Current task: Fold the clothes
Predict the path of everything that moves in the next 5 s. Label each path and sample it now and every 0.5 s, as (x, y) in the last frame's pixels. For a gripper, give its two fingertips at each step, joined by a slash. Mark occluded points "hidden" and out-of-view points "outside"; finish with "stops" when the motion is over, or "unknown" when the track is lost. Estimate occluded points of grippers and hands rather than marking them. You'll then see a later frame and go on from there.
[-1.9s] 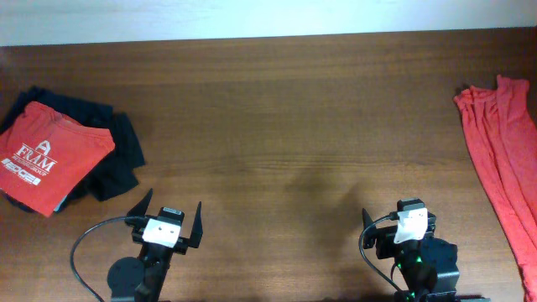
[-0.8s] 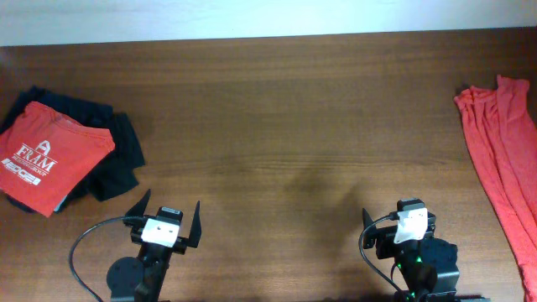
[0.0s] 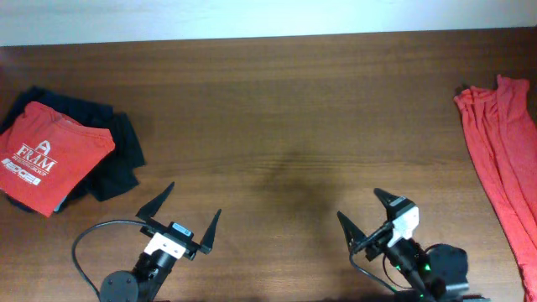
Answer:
red soccer T-shirt: (510, 172) (510, 172) (510, 172) (510, 172) (510, 172) (510, 172) (510, 172) (505, 159) (456, 143) (455, 143) (421, 128)
robot's left gripper: (178, 185)/(220, 211) (165, 135)/(212, 160) (175, 97)/(216, 113) (172, 96)/(213, 111) (170, 95)/(212, 110) (170, 94)/(212, 109) (170, 93)/(212, 108) (169, 90)/(212, 105) stops
robot's right gripper: (341, 211)/(376, 188) (370, 175)/(413, 170) (407, 153)/(448, 175) (491, 213)/(519, 252) (512, 234)/(528, 263) (511, 229)/(528, 261) (512, 230)/(524, 256) (490, 213)/(490, 214) (404, 145)/(411, 152) (418, 178)/(442, 194) (394, 166)/(394, 166)

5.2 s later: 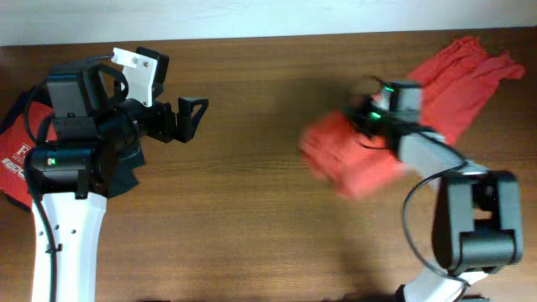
red soccer T-shirt: (408, 122) (354, 99) (354, 99) (354, 99) (354, 99) (354, 99) (336, 119) (315, 134) (306, 138) stops
robot's left gripper: (169, 88)/(211, 104) (183, 109)/(221, 121) (256, 112)/(277, 124) (269, 116)/(282, 124) (281, 130)/(281, 130) (282, 129)/(282, 129) (272, 200)/(272, 200) (223, 196)/(223, 196) (200, 177)/(228, 180) (193, 150)/(222, 151) (205, 156)/(217, 157)
robot's right gripper: (346, 112)/(347, 113) (327, 92)/(337, 104) (370, 134)/(386, 144) (391, 121)/(416, 125) (391, 123)/(415, 128) (392, 124)/(417, 129) (394, 124)/(419, 129) (398, 134)/(426, 141) stops

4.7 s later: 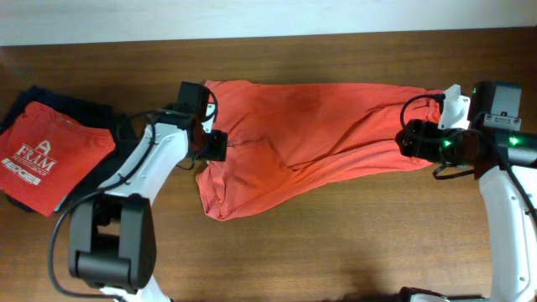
red soccer T-shirt: (305, 139) (305, 139) (302, 136) (295, 137) (284, 137) stops
robot's left gripper: (193, 148)/(221, 150) (211, 158)/(211, 158) (192, 138)/(192, 138) (153, 141)/(153, 141) (136, 136)/(136, 136) stops
robot's right gripper: (398, 138)/(427, 145) (399, 138)/(429, 146) (403, 141)/(429, 152) (425, 143)/(449, 158) (398, 166)/(422, 179) (389, 171)/(405, 179) (394, 174)/(407, 180) (401, 178)/(401, 178) (392, 172)/(411, 180) (399, 178)/(400, 178) (420, 144)/(420, 144)

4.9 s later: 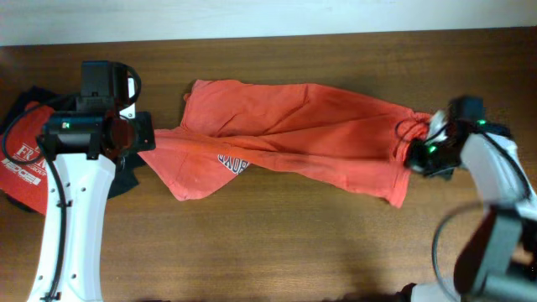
red soccer T-shirt: (283, 138) (278, 132) (274, 127) (279, 133) (287, 142) (289, 149) stops
robot's left gripper: (135, 135)/(135, 135) (127, 129)/(127, 129) (58, 89)/(58, 89) outside outside outside outside/(167, 5) (108, 78)/(155, 79) (116, 168)/(164, 159) (151, 241)/(189, 217) (169, 260)/(189, 243)
robot's right gripper: (409, 161)/(409, 161) (445, 132)/(446, 132) (506, 88)/(507, 88) outside outside (458, 23)/(474, 30) (457, 45)/(487, 60) (465, 77)/(501, 92) (452, 136)/(491, 152) (409, 171)/(439, 187) (409, 169)/(438, 185)

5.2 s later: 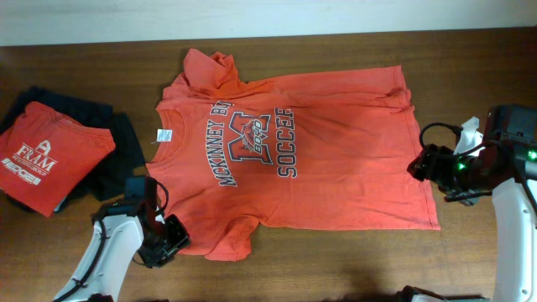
red soccer T-shirt: (286, 153) (286, 153) (286, 153) (286, 153) (286, 153) (286, 153) (286, 153) (286, 153) (286, 150) (284, 141) (283, 141)
robot's left gripper: (174, 254)/(185, 244) (187, 236)/(187, 236) (177, 203)/(177, 203) (177, 203)/(177, 203) (177, 203)/(177, 203) (177, 211)/(177, 211) (173, 205)/(173, 205) (172, 205)/(172, 205) (171, 194)/(171, 194) (169, 172)/(169, 172) (176, 185)/(176, 185)
robot's right gripper: (409, 168)/(439, 184) (411, 168)/(443, 185) (396, 199)/(424, 223) (422, 217)/(445, 249) (425, 228)/(430, 235) (436, 227)/(436, 227) (423, 221)/(436, 238) (430, 225)/(430, 225) (433, 207)/(433, 207) (427, 173)/(427, 173) (418, 177)/(418, 177)

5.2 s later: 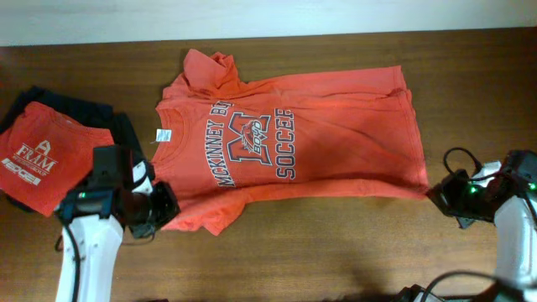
red soccer T-shirt: (283, 141) (286, 153) stops
robot's left gripper: (179, 209)/(179, 209) (170, 208)/(170, 208) (170, 206)/(173, 203) (186, 224)/(202, 219) (207, 231)/(224, 234) (209, 227)/(223, 230) (211, 229)/(228, 232) (218, 244)/(218, 244) (231, 213)/(231, 213) (211, 202)/(241, 207) (227, 242)/(251, 249)
robot's right gripper: (429, 194)/(429, 194) (448, 203)/(448, 203) (436, 192)/(436, 192) stops

